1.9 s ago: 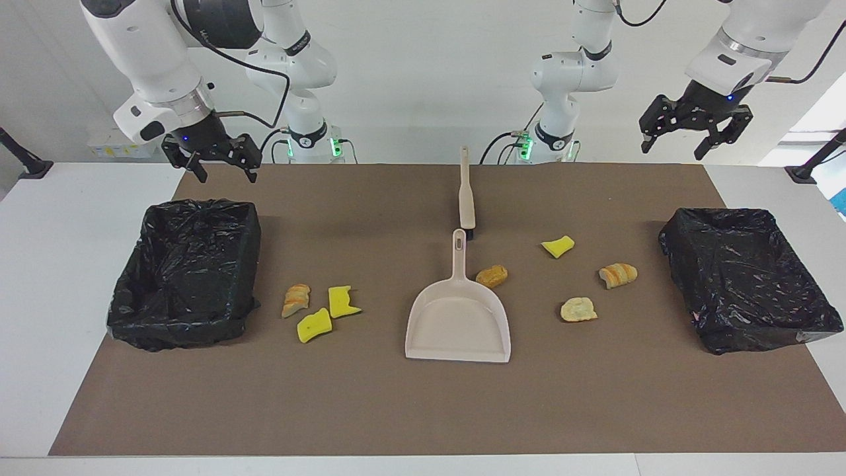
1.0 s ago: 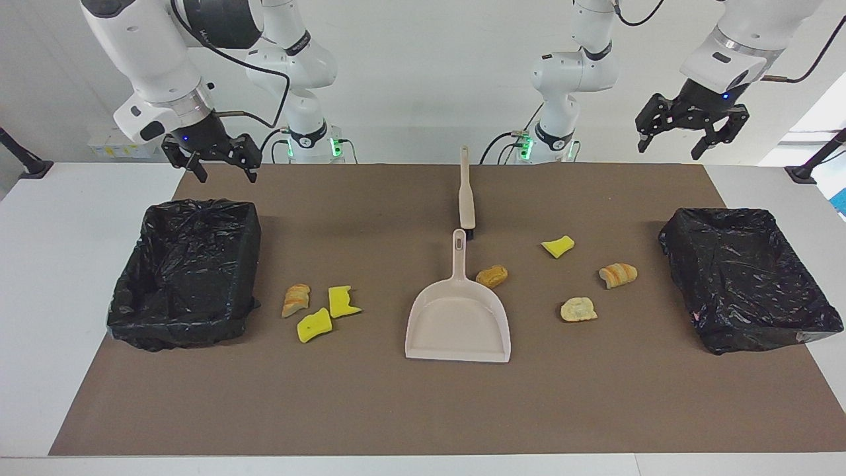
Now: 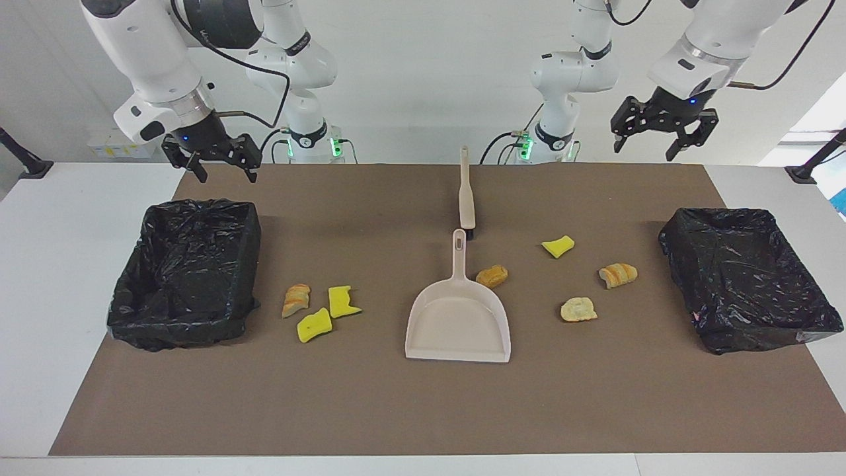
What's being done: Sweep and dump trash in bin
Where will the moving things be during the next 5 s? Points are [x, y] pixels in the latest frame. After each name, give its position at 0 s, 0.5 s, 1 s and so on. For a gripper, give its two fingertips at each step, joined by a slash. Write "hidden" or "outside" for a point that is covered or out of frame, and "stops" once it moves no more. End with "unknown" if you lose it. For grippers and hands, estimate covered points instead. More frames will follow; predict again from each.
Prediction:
beige hand brush: [467, 198] [467, 198] [467, 198] [467, 198] [467, 198] [467, 198] [460, 198] [481, 197] [537, 211] [611, 242] [659, 267]
robot's left gripper: [619, 150]/[668, 157] [550, 148]/[594, 153] [490, 161]/[528, 165] [461, 161]/[494, 166] [453, 166]/[483, 171] [452, 170]/[474, 173] [458, 173]/[466, 174] [470, 164]/[479, 165] [522, 179]/[531, 177] [595, 206]/[606, 205] [645, 230]/[656, 229]
robot's right gripper: [206, 179]/[252, 180] [206, 179]/[252, 180] [203, 178]/[249, 179] [201, 178]/[246, 179] [255, 185]/[298, 181] [293, 186]/[335, 178] [301, 196]/[343, 189] [375, 224]/[416, 217] [398, 243]/[437, 237] [434, 243]/[472, 242] [436, 252]/[469, 254]

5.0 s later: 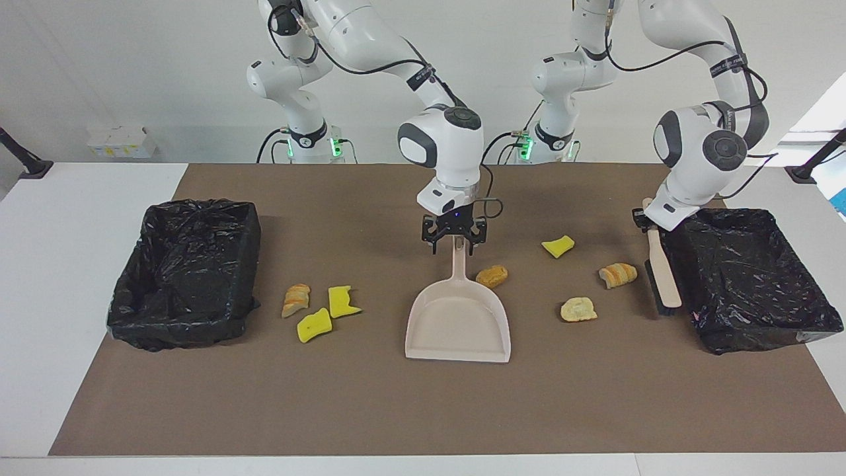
beige dustpan: [457, 313] [458, 313] [453, 314] [453, 321] [431, 323] [417, 292] [425, 272] [431, 271] [433, 272] [439, 270] [443, 270]
beige hand brush: [661, 268] [620, 263] [581, 250] [589, 246] [609, 278] [608, 297] [586, 274] [579, 258] [596, 241] [579, 246] [527, 245]
striped croissant: [617, 275] [593, 277] [556, 268] [553, 267] [553, 267] [553, 267] [553, 266] [551, 263] [551, 263] [548, 263] [511, 263]
yellow and green sponge piece: [558, 246] [558, 246] [557, 244] [553, 242] [553, 242] [553, 242] [553, 242] [553, 242] [553, 242] [549, 241] [515, 232]
pale bread piece: [578, 309] [578, 309] [578, 309] [578, 309] [578, 309] [576, 309] [555, 294] [544, 287] [546, 287] [544, 288] [523, 297]
robot's left gripper: [645, 230]/[656, 230] [619, 225]/[630, 226] [581, 210]/[591, 213] [593, 202]/[604, 204] [611, 237]/[623, 240] [623, 265]/[633, 270] [606, 239]/[615, 245] [583, 220]/[594, 223] [582, 201]/[593, 200] [562, 216]/[571, 214] [518, 217]/[527, 217]
robot's right gripper: [436, 253]/[469, 254] [439, 256]/[464, 257] [445, 259]/[457, 259] [431, 267]/[443, 266] [391, 265]/[403, 260] [361, 261]/[367, 251] [371, 261]/[373, 250] [378, 269]/[378, 258] [378, 273]/[377, 263] [384, 275]/[382, 265] [387, 273]/[386, 263]

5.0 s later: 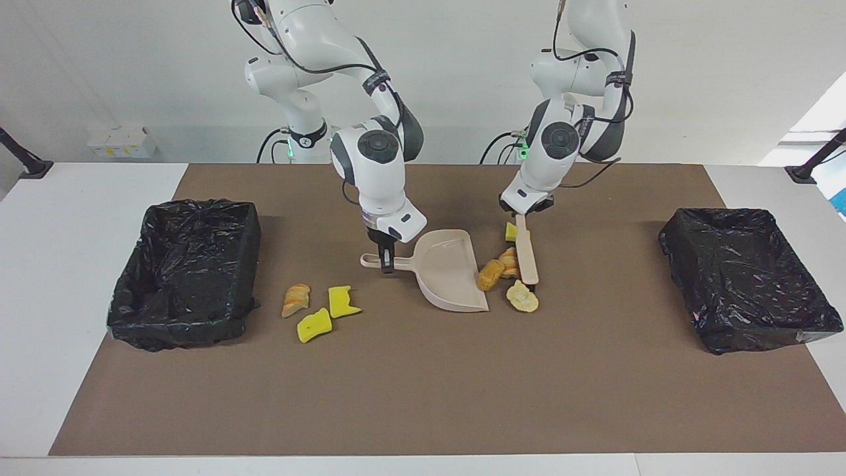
beige hand brush: [525, 245] [479, 237] [476, 226] [505, 203] [509, 210] [505, 225] [488, 234] [476, 237] [486, 246] [536, 272] [543, 275]
golden brown bread roll: [490, 274] [442, 272] [440, 271] [437, 272] [437, 272] [436, 272] [435, 269] [432, 268] [428, 268] stops
striped croissant: [509, 263] [454, 250] [452, 250] [452, 253] [452, 253] [450, 252] [447, 249] [443, 247] stops
yellow and green sponge piece: [513, 231] [501, 230] [501, 230] [501, 230] [501, 231] [498, 244] [481, 261] [460, 263] [454, 265] stops
robot's left gripper: [515, 216]/[524, 216] [473, 205]/[483, 206] [464, 191]/[474, 190] [485, 169]/[493, 165] [484, 180]/[491, 176] [474, 206]/[481, 201] [463, 209]/[471, 207] [442, 204]/[451, 203] [468, 215]/[477, 214] [536, 237]/[546, 238] [552, 237]/[562, 240]
robot's right gripper: [388, 273]/[387, 262] [390, 271]/[389, 261] [389, 271]/[389, 261] [387, 272]/[387, 262] [385, 269]/[386, 259] [385, 270]/[385, 260] [385, 271]/[384, 261] [385, 271]/[383, 261] [383, 272]/[382, 262] [376, 265]/[376, 255] [381, 257]/[382, 247]

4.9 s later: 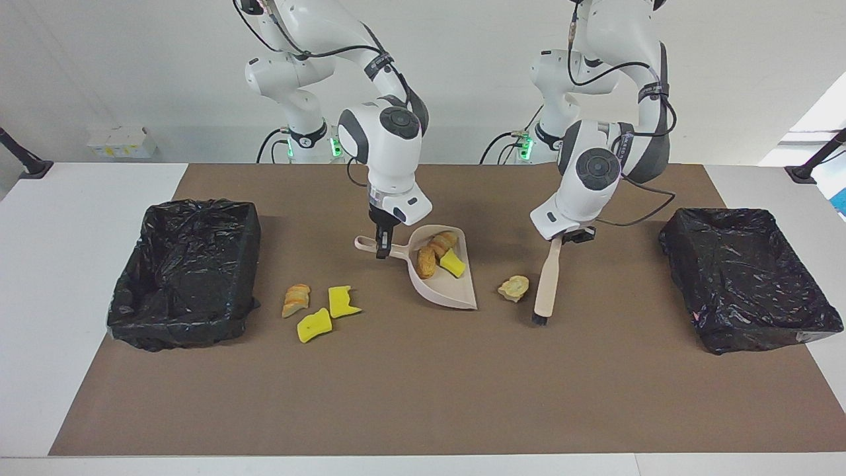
beige dustpan: [435, 266] [434, 266] [435, 266] [436, 268] [434, 270] [431, 272] [410, 270] [359, 266] [280, 256] [200, 246] [147, 241]
beige hand brush: [549, 278] [526, 266] [492, 250] [480, 244] [484, 244] [494, 247] [499, 236] [493, 214] [476, 196] [470, 191] [468, 193]
golden brown bread roll: [426, 262] [424, 262] [426, 264] [424, 266] [421, 269] [417, 271] [394, 270] [345, 266] [267, 257] [186, 245] [134, 235]
striped croissant: [442, 243] [442, 242] [443, 244] [441, 245] [439, 247] [436, 249] [415, 247] [368, 241] [294, 231] [216, 223] [168, 217]
yellow and green sponge piece: [452, 263] [451, 263] [449, 265] [443, 266] [439, 268] [437, 270] [416, 269] [368, 264] [291, 254] [212, 244] [161, 240]
pale bread piece: [513, 288] [501, 283] [471, 268] [458, 265] [458, 264] [460, 265] [438, 263] [391, 259] [315, 249] [236, 242] [185, 240]
robot's left gripper: [552, 240]/[562, 242] [537, 229]/[546, 233] [492, 208]/[501, 212] [473, 204]/[482, 207] [487, 211]/[497, 212] [494, 213]/[504, 214] [499, 198]/[510, 199] [489, 188]/[499, 188] [462, 161]/[471, 161] stops
robot's right gripper: [381, 258]/[381, 248] [380, 257]/[380, 247] [382, 264]/[382, 254] [383, 265]/[383, 256] [380, 270]/[380, 260] [372, 274]/[373, 263] [354, 278]/[355, 267] [296, 268]/[298, 256] [213, 259]/[217, 247] [120, 241]/[126, 229] [64, 224]/[71, 212]

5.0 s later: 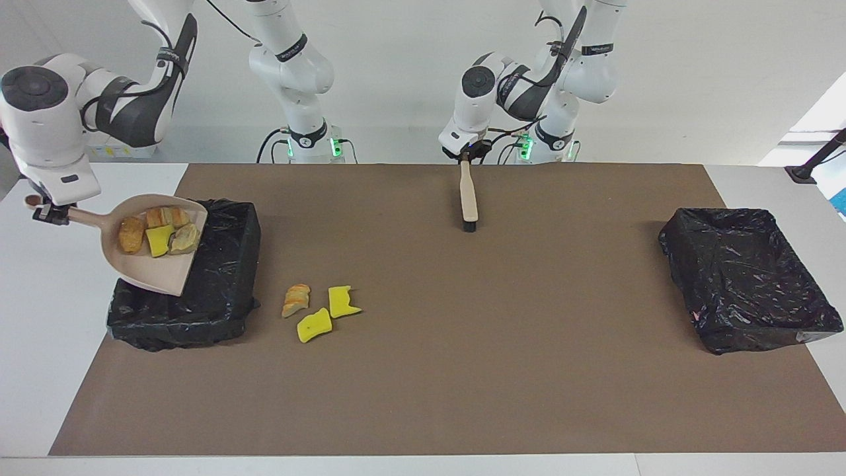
beige dustpan: [145, 241] [128, 234] [131, 219] [158, 217] [211, 231] [285, 264] [361, 289] [428, 298] [479, 313] [481, 322] [481, 323]
golden brown bread roll: [132, 234] [152, 247] [181, 288] [188, 297] stops
striped croissant: [167, 217] [177, 225] [221, 229] stops
yellow and green sponge piece: [160, 239] [178, 251] [194, 263] stops
pale bread piece: [184, 239] [231, 247] [232, 248] [233, 249] hidden [233, 249] stops
robot's left gripper: [458, 163]/[467, 163] [457, 162]/[467, 162] [450, 167]/[479, 168] [464, 189]/[498, 191] [527, 184]/[569, 187] [593, 152]/[640, 155] [610, 161]/[658, 163] [619, 153]/[667, 156] stops
robot's right gripper: [62, 223]/[69, 211] [43, 205]/[52, 193] [46, 189]/[54, 177] [63, 184]/[71, 173] [132, 209]/[140, 198] [218, 230]/[229, 220] [319, 241]/[331, 235] [399, 240]/[411, 237] [468, 256]/[480, 256] [471, 265]/[488, 266] [455, 244]/[492, 247]

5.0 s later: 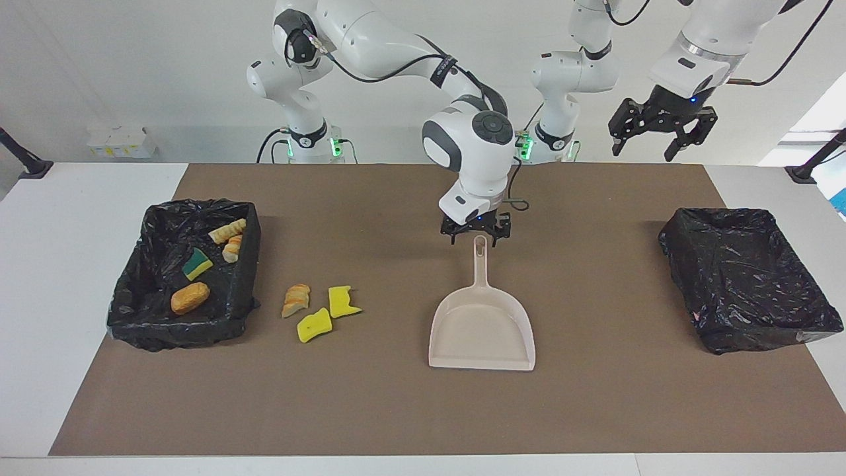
beige dustpan: [481, 323] [481, 323] [481, 323] [481, 323] [481, 323] [481, 323] [481, 323] [479, 324] [477, 314] [479, 293] [476, 282]
beige hand brush: [464, 193] [464, 193] [464, 193] [464, 193] [464, 192] [459, 189] [434, 186] [384, 198] [321, 226] [275, 258] [278, 276]
robot's left gripper: [619, 153]/[667, 157] [618, 159]/[667, 164] [572, 190]/[620, 199] [498, 239]/[540, 250] [473, 257]/[510, 267] [466, 261]/[502, 269] [459, 267]/[495, 273] [470, 272]/[484, 275] [486, 262]/[499, 265] [512, 247]/[522, 254] [517, 245]/[524, 254]
robot's right gripper: [454, 242]/[491, 244] [456, 198]/[491, 200] [448, 168]/[478, 170] [446, 160]/[470, 162] [452, 164]/[469, 165] [457, 166]/[465, 166] [440, 154]/[449, 155] [392, 159]/[401, 161] [326, 188]/[336, 190] [265, 226]/[276, 227] [272, 241]/[283, 242]

